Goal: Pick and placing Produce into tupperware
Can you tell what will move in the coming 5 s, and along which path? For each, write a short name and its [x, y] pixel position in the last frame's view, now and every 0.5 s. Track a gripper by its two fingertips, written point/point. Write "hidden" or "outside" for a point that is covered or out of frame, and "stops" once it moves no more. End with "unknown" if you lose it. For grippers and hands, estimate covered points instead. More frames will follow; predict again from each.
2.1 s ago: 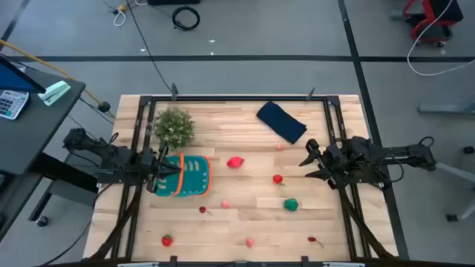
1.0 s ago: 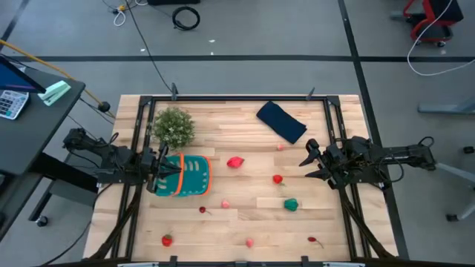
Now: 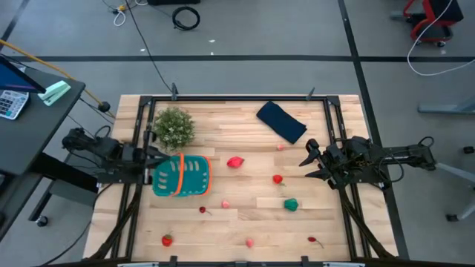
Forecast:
red strawberry: [167, 240] [167, 240] [167, 240] [167, 240] [167, 240] hidden hidden hidden [182, 234] hidden [175, 187]
robot's left gripper: [169, 157]/[169, 158] [174, 153]/[173, 162] [174, 154]/[171, 163] [181, 206]/[179, 215] [170, 230]/[171, 238] [169, 230]/[171, 238] [171, 228]/[174, 235] [173, 231]/[173, 232] [190, 224]/[190, 224] [181, 185]/[182, 185] [179, 181]/[179, 181]

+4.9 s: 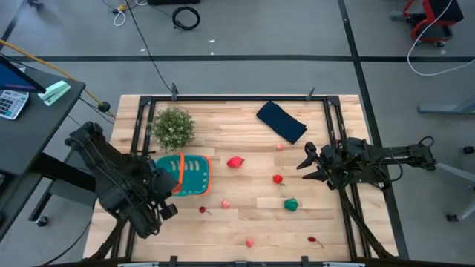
red strawberry: [176, 188] [174, 184] [172, 180] [170, 176] [173, 182] stops
robot's left gripper: [178, 183]/[178, 183] [185, 168]/[185, 168] [168, 160]/[168, 160] [170, 171]/[170, 171] [168, 166]/[172, 172] [169, 159]/[172, 164] [175, 138]/[178, 143] stops
robot's right gripper: [302, 178]/[297, 169] [301, 176]/[296, 167] [301, 176]/[296, 167] [301, 176]/[296, 167] [301, 175]/[296, 167] [313, 159]/[308, 149] [276, 166]/[273, 156] [256, 173]/[255, 164] [269, 178]/[270, 171] [279, 180]/[283, 172] [281, 188]/[286, 180]

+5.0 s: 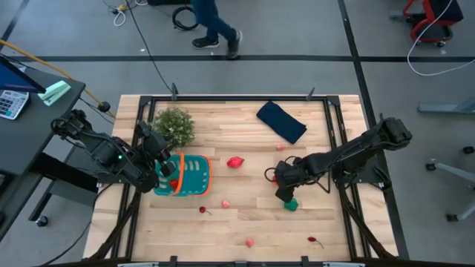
small red fruit with green stem: [278, 179] [276, 180] [265, 179] [235, 164] [210, 171] [191, 176] [193, 175] [194, 174] hidden hidden hidden
robot's left gripper: [175, 137]/[179, 142] [175, 137]/[179, 142] [175, 137]/[179, 142] [175, 137]/[179, 142] [175, 137]/[179, 142] [176, 138]/[179, 143] [182, 144]/[185, 150] [190, 146]/[190, 146] [199, 155]/[200, 156] [192, 165]/[192, 165] [188, 170]/[188, 170]
robot's right gripper: [281, 188]/[286, 180] [282, 186]/[285, 182] [278, 185]/[278, 185] [238, 171]/[238, 170] [208, 176]/[208, 176] [199, 177]/[199, 177] [197, 179]/[197, 174] [197, 173]/[197, 173] [199, 173]/[199, 173] stops

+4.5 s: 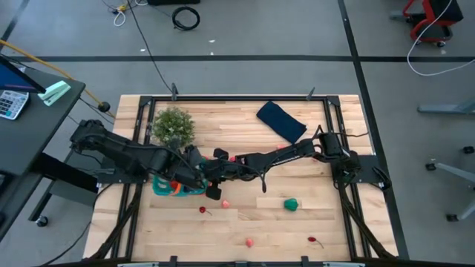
red strawberry: [174, 184] hidden hidden hidden hidden [185, 180] stops
robot's left gripper: [192, 165]/[192, 165] [188, 170]/[188, 170] [188, 170]/[188, 170] [178, 168]/[179, 168] [169, 177]/[169, 177] [159, 190]/[159, 190] [156, 189]/[156, 189] [162, 179]/[164, 183] [165, 172]/[169, 178] [167, 167]/[170, 174] [167, 167]/[170, 174]
robot's right gripper: [202, 175]/[202, 175] [201, 173]/[201, 173] [198, 175]/[198, 175] [198, 170]/[198, 170] [199, 171]/[199, 171] [200, 171]/[200, 171] [199, 172]/[199, 172] [246, 179]/[247, 173] [245, 181]/[242, 170] [236, 169]/[233, 158] [235, 167]/[232, 156]

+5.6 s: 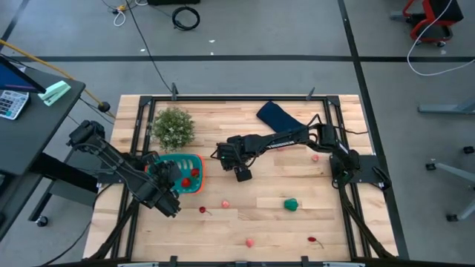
pink dragon fruit: hidden hidden hidden hidden hidden hidden [185, 173] [180, 177] [173, 178] stops
robot's left gripper: [167, 168]/[170, 173] [167, 168]/[170, 173] [167, 168]/[170, 173] [170, 171]/[171, 173] [173, 167]/[173, 168] [168, 147]/[168, 148] [168, 143]/[168, 143] [168, 146]/[168, 147] [190, 186]/[190, 190] [206, 214]/[206, 219] [210, 211]/[210, 220]
robot's right gripper: [236, 168]/[234, 157] [241, 166]/[238, 156] [240, 167]/[238, 158] [226, 171]/[224, 162] [189, 185]/[187, 174] [180, 179]/[179, 168] [183, 180]/[182, 169] [188, 172]/[187, 161] [236, 180]/[236, 168] [243, 205]/[241, 192] [242, 204]/[241, 191]

